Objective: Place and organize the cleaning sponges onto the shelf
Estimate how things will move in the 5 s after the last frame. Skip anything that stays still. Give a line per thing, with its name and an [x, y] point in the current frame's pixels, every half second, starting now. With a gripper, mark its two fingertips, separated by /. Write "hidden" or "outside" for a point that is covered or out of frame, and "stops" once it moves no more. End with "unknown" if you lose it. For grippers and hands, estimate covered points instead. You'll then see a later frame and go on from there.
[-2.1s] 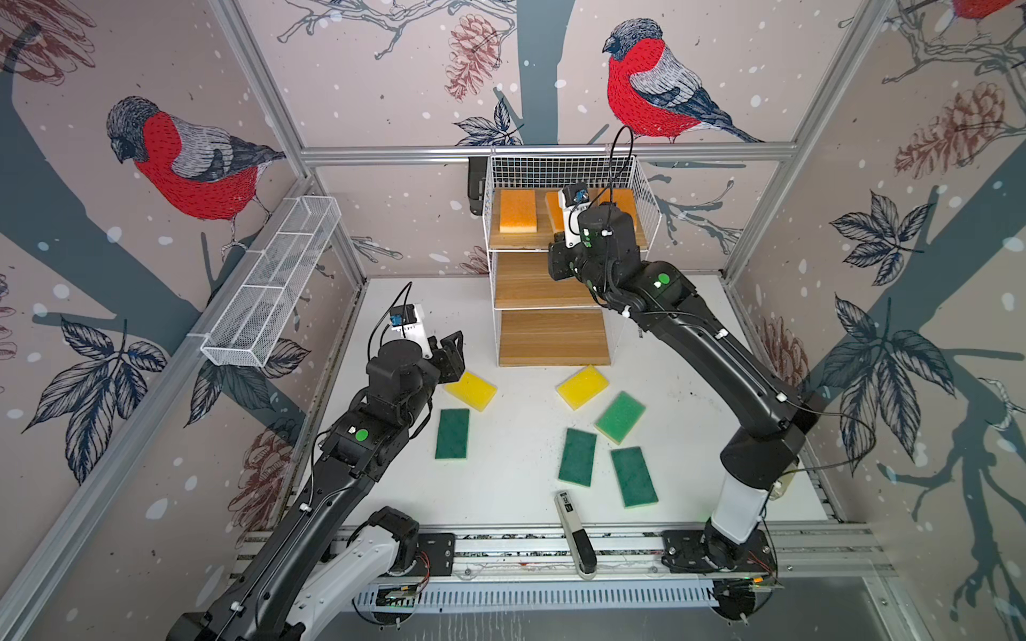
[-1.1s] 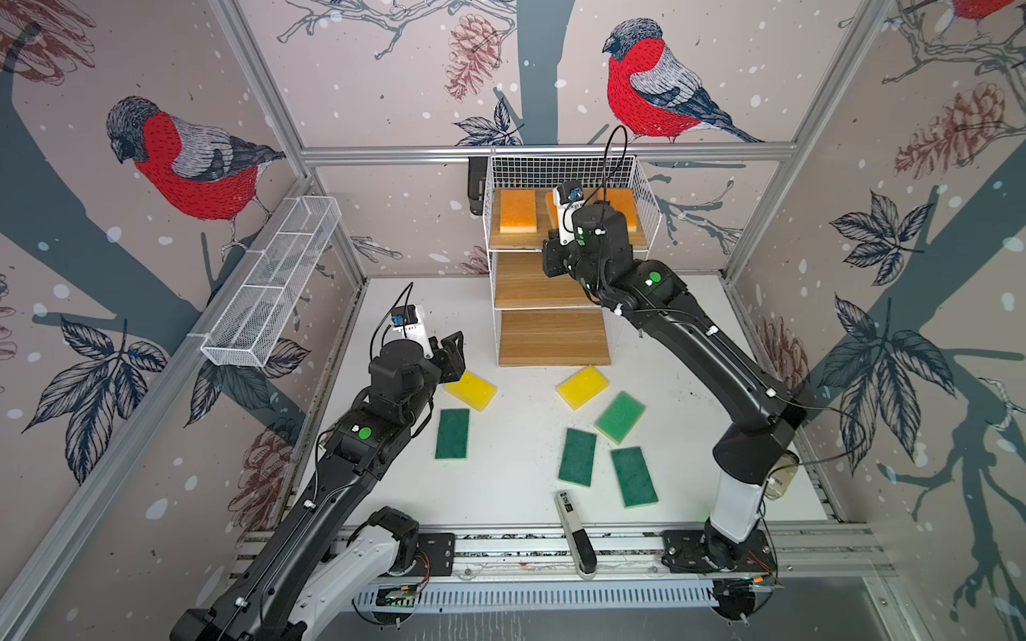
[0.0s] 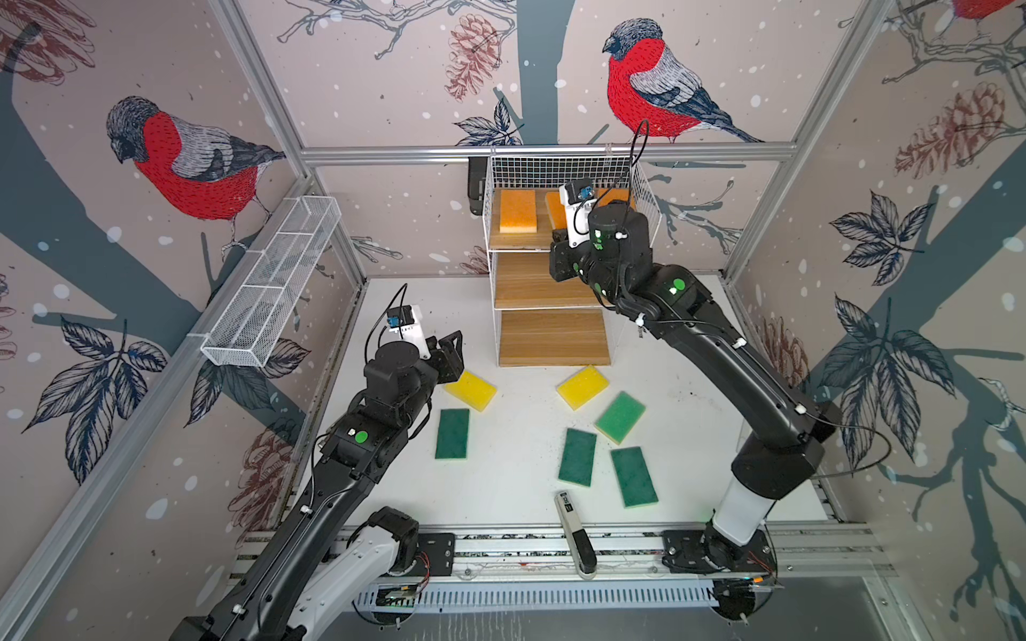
robot's left gripper: [436, 338]/[460, 333] [438, 337]/[461, 333] [438, 338]/[461, 333] [439, 340]/[461, 335] [437, 340]/[460, 335] [435, 337]/[459, 332] [424, 345]/[456, 339] [438, 390]/[470, 384] [439, 425]/[473, 417] [442, 428]/[474, 418] [453, 409]/[484, 396]
robot's right gripper: [553, 233]/[555, 232] [560, 236]/[562, 236] [562, 236]/[564, 236] [556, 232]/[558, 232] [553, 229]/[554, 229] [561, 239]/[563, 239] [641, 263]/[658, 261] [675, 339]/[708, 344] [671, 363]/[707, 376] [664, 365]/[698, 379] [661, 367]/[696, 382]

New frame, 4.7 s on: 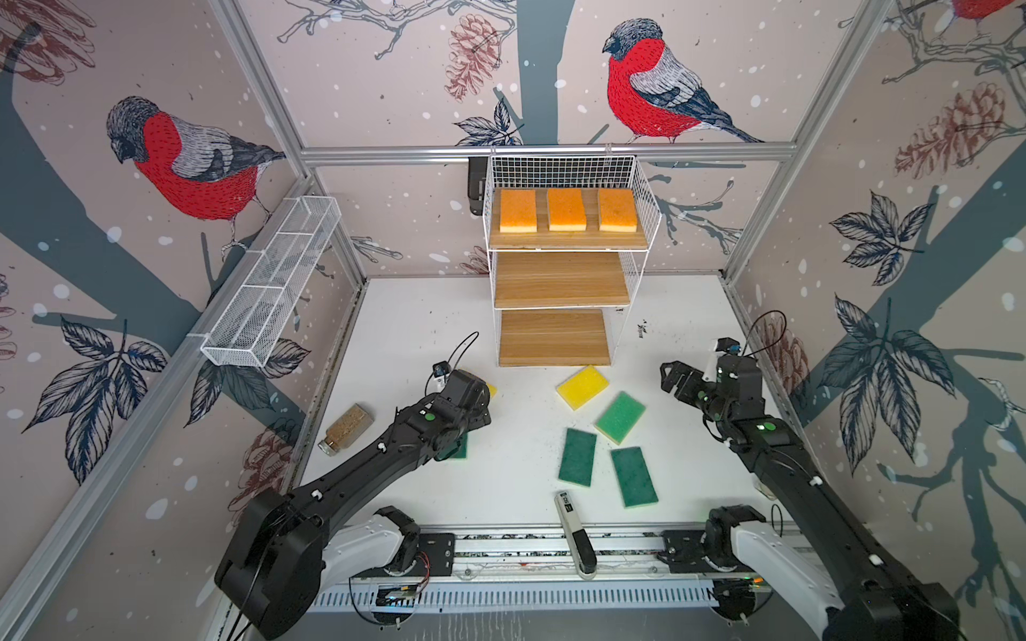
dark green sponge: [452, 433] [452, 433] [452, 433] hidden hidden hidden hidden hidden hidden [486, 397] [521, 344]
robot's left gripper: [449, 417]/[481, 406] [454, 411]/[482, 398] [433, 436]/[463, 418] [435, 449]/[465, 431] [445, 450]/[480, 433] [440, 456]/[476, 443] [440, 451]/[473, 443] [441, 448]/[474, 440] [449, 447]/[472, 441] [472, 420]/[498, 418] [502, 358]/[531, 360]

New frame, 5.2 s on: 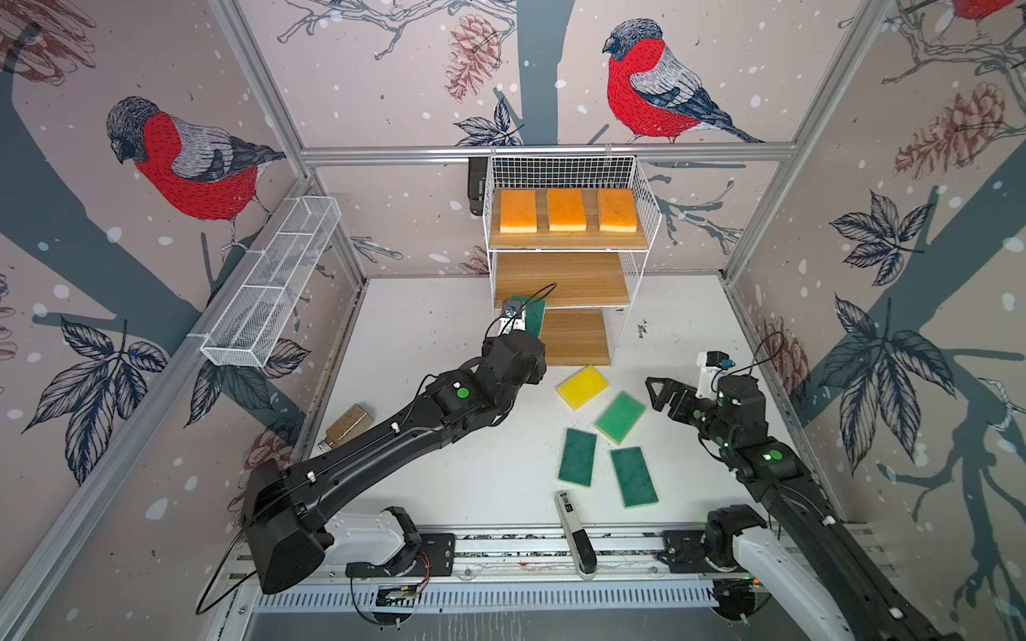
dark green sponge: [529, 320] [526, 290] [527, 280] stops
robot's left gripper: [507, 338]/[537, 341] [508, 309]/[538, 312] [512, 299]/[542, 301] [511, 299]/[540, 297] [509, 296]/[538, 294] [509, 293]/[540, 290] [506, 296]/[540, 292] [501, 291]/[536, 285] [519, 303]/[536, 301] stops

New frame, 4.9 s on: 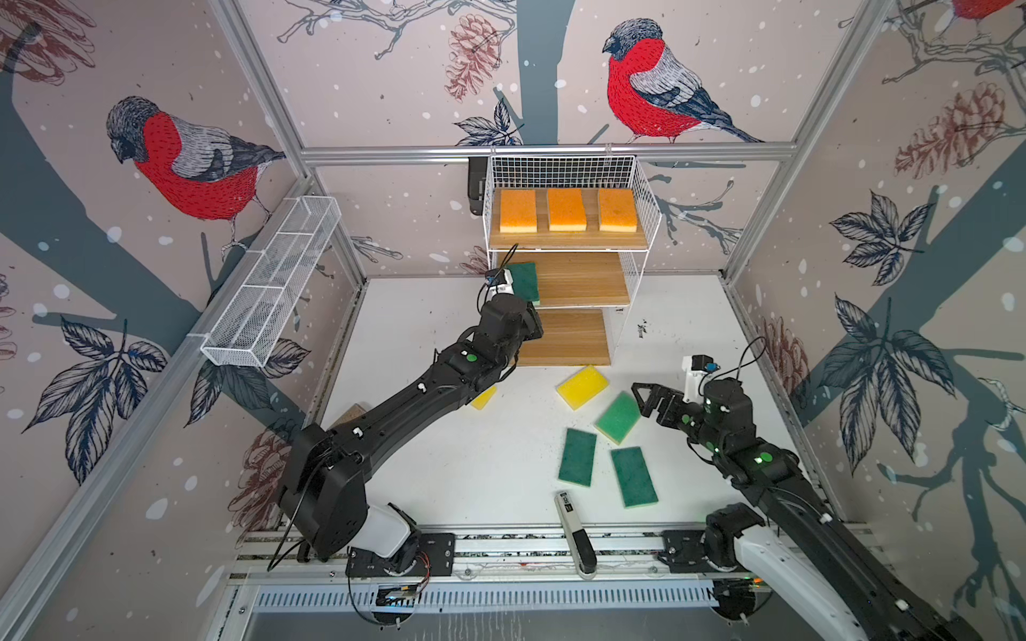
robot's left gripper: [526, 305]/[532, 304] [526, 300]/[532, 299] [524, 298]/[530, 296] [523, 295]/[529, 293] [522, 294]/[529, 292] [518, 295]/[527, 292] [507, 306]/[521, 303] [493, 346]/[513, 343] [485, 367]/[505, 364] [481, 377]/[500, 374] [478, 380]/[497, 377]
robot's right gripper: [633, 386]/[664, 395] [633, 388]/[665, 397] [633, 389]/[665, 397] [633, 389]/[665, 398] [633, 390]/[665, 398] [634, 391]/[666, 400] [628, 396]/[661, 408] [610, 403]/[646, 418] [598, 408]/[636, 425] [595, 411]/[630, 429] [600, 417]/[629, 432]

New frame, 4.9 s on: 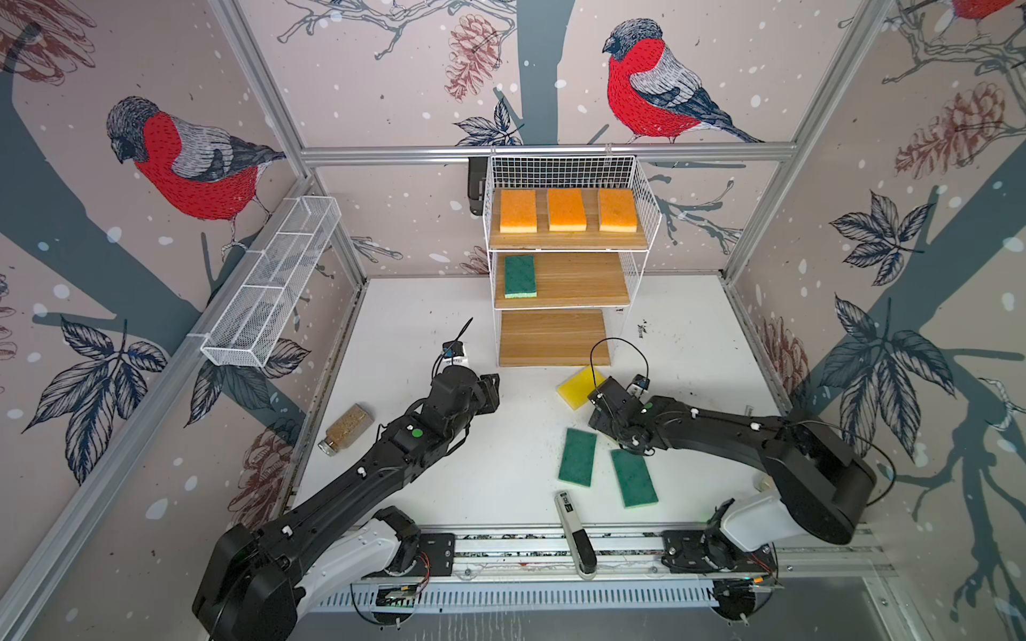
light green sponge: hidden hidden hidden hidden hidden hidden hidden hidden [628, 386] [613, 360] [588, 324]
robot's left gripper: [479, 380]/[498, 377] [479, 382]/[498, 378] [485, 380]/[502, 376] [483, 381]/[500, 376] [480, 384]/[496, 379] [479, 384]/[495, 379] [477, 386]/[492, 380] [475, 384]/[489, 378] [469, 381]/[483, 375] [463, 381]/[478, 375] [453, 375]/[468, 369]
robot's right gripper: [598, 416]/[630, 433] [617, 411]/[644, 426] [632, 418]/[668, 437] [629, 422]/[666, 441] [638, 425]/[674, 446] [647, 422]/[684, 441] [644, 424]/[677, 438] [644, 428]/[672, 439] [626, 415]/[653, 421] [602, 378]/[631, 381] [578, 348]/[606, 347]

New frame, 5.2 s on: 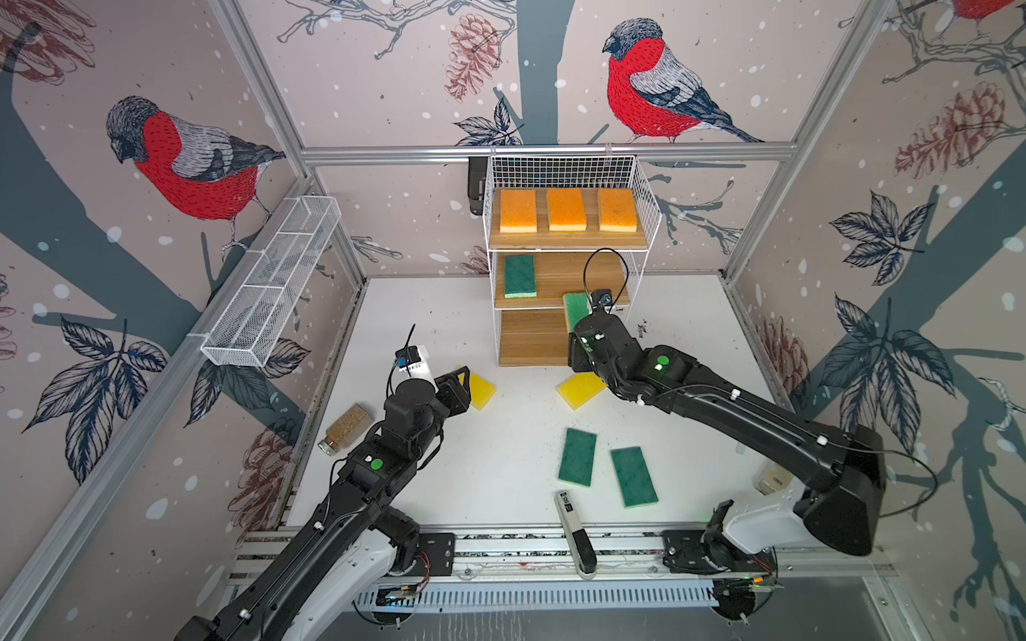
light green sponge: [579, 312] [567, 293] [564, 279] stops
robot's right gripper: [569, 338]/[598, 337] [556, 318]/[585, 314] [555, 302]/[584, 299] [556, 293]/[585, 291] [554, 291]/[582, 290] [553, 288]/[581, 286] [550, 289]/[583, 287] [549, 290]/[585, 288] [548, 290]/[588, 288] [563, 305]/[584, 304] [564, 299]/[578, 298]

